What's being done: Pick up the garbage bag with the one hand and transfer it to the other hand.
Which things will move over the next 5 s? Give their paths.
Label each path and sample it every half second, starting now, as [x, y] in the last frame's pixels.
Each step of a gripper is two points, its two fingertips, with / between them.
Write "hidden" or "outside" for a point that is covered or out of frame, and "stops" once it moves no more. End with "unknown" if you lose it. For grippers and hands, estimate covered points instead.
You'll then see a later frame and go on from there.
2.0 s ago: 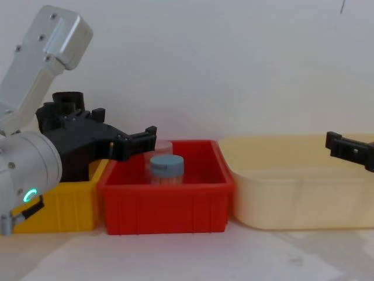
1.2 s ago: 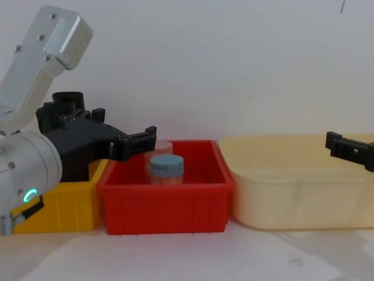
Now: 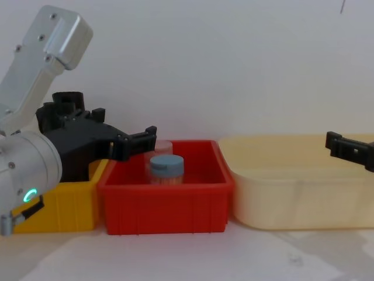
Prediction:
left gripper: [154, 138]/[101, 115] [150, 120]/[96, 100] [74, 107]/[17, 90] [47, 108]/[1, 92] [33, 112]/[0, 98] [48, 115]/[7, 107] [69, 119]/[28, 113] [81, 118]/[42, 114] [86, 115]/[49, 111] stops
right gripper: [329, 140]/[373, 126] [313, 133]/[368, 126] [251, 118]/[291, 114] [212, 123]/[244, 118] [177, 133]/[205, 125] [161, 136]/[186, 126] [153, 137]/[178, 127] [150, 140]/[175, 130] [146, 145]/[170, 136] [137, 150]/[160, 141] [135, 155]/[157, 146]

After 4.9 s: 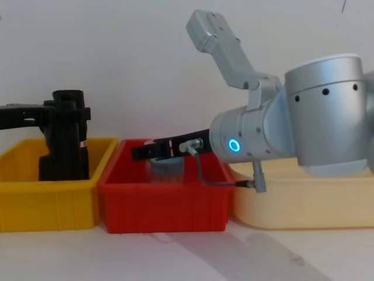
black garbage bag roll: [63, 155] [63, 155] [63, 155] [63, 155] [63, 155] [63, 155] [61, 154] [60, 154] [60, 154] [60, 154] [64, 129]
toothpick jar with blue lid: [167, 181] [167, 181] [167, 181] [164, 181] [163, 181] [163, 181] [165, 180] [167, 180] [167, 180] [167, 180] [167, 162]
left gripper: [88, 114]/[50, 110] [88, 114]/[50, 110] [88, 114]/[50, 110] [88, 114]/[50, 110] [88, 114]/[50, 110] [88, 114]/[50, 110] [82, 114]/[56, 111] [75, 115]/[61, 112] [73, 115]/[62, 112] [73, 115]/[62, 112] [80, 87]/[70, 85]
right gripper: [133, 154]/[156, 146] [143, 157]/[163, 149] [144, 161]/[166, 152] [139, 168]/[162, 157] [138, 169]/[161, 159] [142, 166]/[161, 158] [145, 165]/[162, 158] [147, 165]/[162, 158] [148, 164]/[162, 158] [148, 164]/[162, 158] [149, 140]/[165, 134]

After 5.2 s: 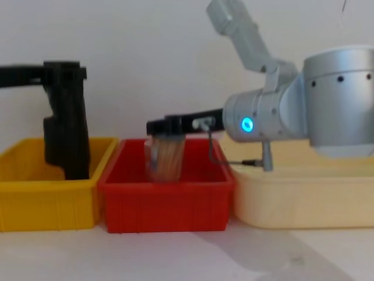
black garbage bag roll: [66, 116] [90, 75] [129, 63] [167, 67] [180, 67] [183, 66] stops
toothpick jar with blue lid: [167, 153] [204, 121] [260, 115] [299, 122] [307, 151] [304, 174] stops
left gripper: [84, 74]/[74, 72] [108, 31]/[98, 31] [146, 20]/[137, 19] [184, 25]/[177, 24] [197, 25]/[191, 24] [201, 24]/[195, 24] stops
right gripper: [149, 128]/[166, 122] [188, 93]/[206, 88] [245, 89]/[265, 84] [286, 82]/[310, 77] [297, 72]/[327, 67] [283, 66]/[316, 63] [233, 58]/[269, 56] [184, 54]/[218, 52] [171, 59]/[197, 54] [168, 60]/[192, 55] [165, 62]/[186, 56]

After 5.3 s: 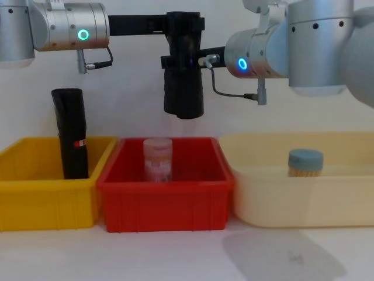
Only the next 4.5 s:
black garbage bag roll: [184, 66] [189, 64] [189, 64] [190, 66] [199, 70] [248, 59] [327, 42] [356, 152] hidden hidden
left gripper: [202, 24]/[196, 23] [203, 23]/[197, 23] [203, 23]/[197, 23] [204, 23]/[197, 24] [209, 23]/[196, 24] stops
right gripper: [163, 63]/[183, 57] [169, 62]/[178, 59] [169, 62]/[178, 59] [170, 62]/[179, 58] [181, 59]/[190, 55] [230, 46]/[239, 43] [309, 24]/[318, 22] [334, 13]/[356, 11] [344, 8]/[369, 6] [348, 6]/[373, 4]

